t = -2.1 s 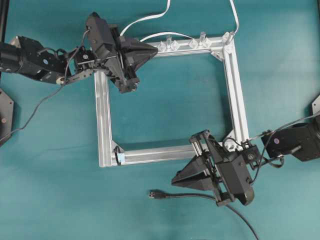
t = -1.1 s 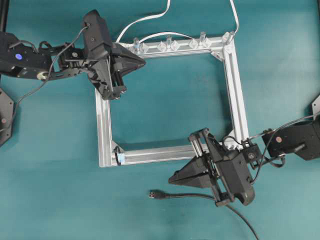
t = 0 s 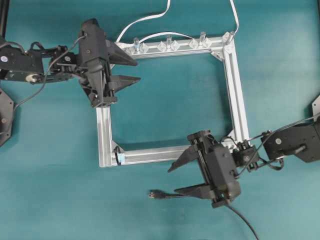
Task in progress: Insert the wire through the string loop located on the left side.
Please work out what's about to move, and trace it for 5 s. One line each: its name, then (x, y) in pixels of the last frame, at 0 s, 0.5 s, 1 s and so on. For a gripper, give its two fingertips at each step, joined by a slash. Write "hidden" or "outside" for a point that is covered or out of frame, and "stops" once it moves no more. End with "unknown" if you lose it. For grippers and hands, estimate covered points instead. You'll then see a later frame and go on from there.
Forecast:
black USB cable: (210, 198) (210, 198) (210, 198) (210, 198) (210, 198) (212, 197) (215, 195) (220, 193) (224, 184) (225, 172) (224, 163)
robot's left gripper: (136, 60)/(140, 83) (130, 62)/(134, 85) (122, 64)/(126, 87) (111, 66)/(114, 90) (105, 67)/(108, 91) (104, 67)/(107, 91) (104, 68)/(107, 91) (104, 68)/(107, 92) (104, 68)/(107, 92) (104, 75)/(106, 99) (104, 79)/(105, 103)
robot's right gripper: (178, 198)/(170, 171) (172, 208)/(164, 179) (169, 210)/(161, 182) (167, 209)/(161, 182) (164, 212)/(159, 186) (168, 206)/(166, 191) (170, 205)/(167, 195) (170, 207)/(168, 196) (168, 195)/(165, 184) (164, 181)/(162, 170) (162, 164)/(160, 153)

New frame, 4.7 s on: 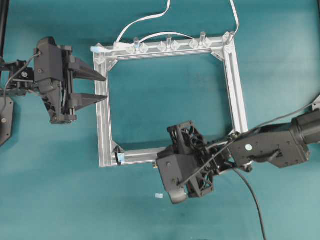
black USB cable: (225, 167) (224, 160) (215, 160) (206, 160) (197, 159) (191, 159) stops
robot's left gripper: (104, 77)/(106, 101) (103, 81)/(104, 105) (90, 82)/(90, 106) (67, 87)/(66, 112) (66, 90)/(64, 115) (65, 91)/(63, 116) (63, 91)/(61, 116) (63, 102)/(60, 127) (64, 114)/(58, 138) (67, 115)/(63, 140) (103, 123)/(98, 155)
robot's right gripper: (163, 172)/(161, 162) (162, 161)/(160, 151) (158, 155)/(156, 145) (138, 159)/(137, 148) (126, 161)/(125, 150) (120, 161)/(119, 151) stops

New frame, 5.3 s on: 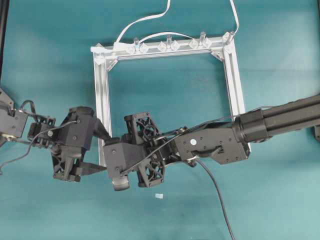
black USB cable: (190, 158) (190, 158) (190, 158) (190, 160) (187, 161) (185, 162) (181, 162) (175, 162) (167, 163) (158, 163) (149, 163)
robot's left gripper: (112, 138)/(105, 171) (111, 140)/(107, 173) (115, 148)/(113, 167) (114, 152)/(113, 162) (114, 152)/(113, 162) (112, 153)/(111, 161) (108, 152)/(107, 160) (99, 150)/(98, 158) (76, 145)/(75, 153) (53, 145)/(52, 153) (49, 146)/(47, 155)
robot's right gripper: (119, 160)/(118, 149) (119, 159)/(118, 149) (119, 160)/(118, 149) (119, 161)/(118, 151) (119, 161)/(118, 151) (120, 169)/(118, 139) (123, 169)/(120, 138) (129, 166)/(127, 136) stops

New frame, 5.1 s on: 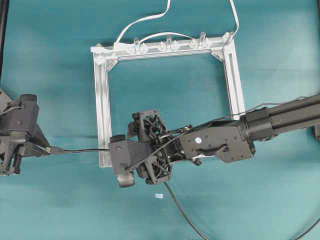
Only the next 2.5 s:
robot's left gripper: (49, 146)/(47, 154) (50, 137)/(45, 164) (54, 131)/(47, 160) (55, 109)/(50, 139) (49, 97)/(45, 128) (48, 98)/(45, 128)
robot's right gripper: (129, 165)/(127, 135) (129, 165)/(127, 135) (122, 152)/(120, 120) (120, 144)/(119, 110) (131, 140)/(134, 107) (138, 140)/(142, 109)

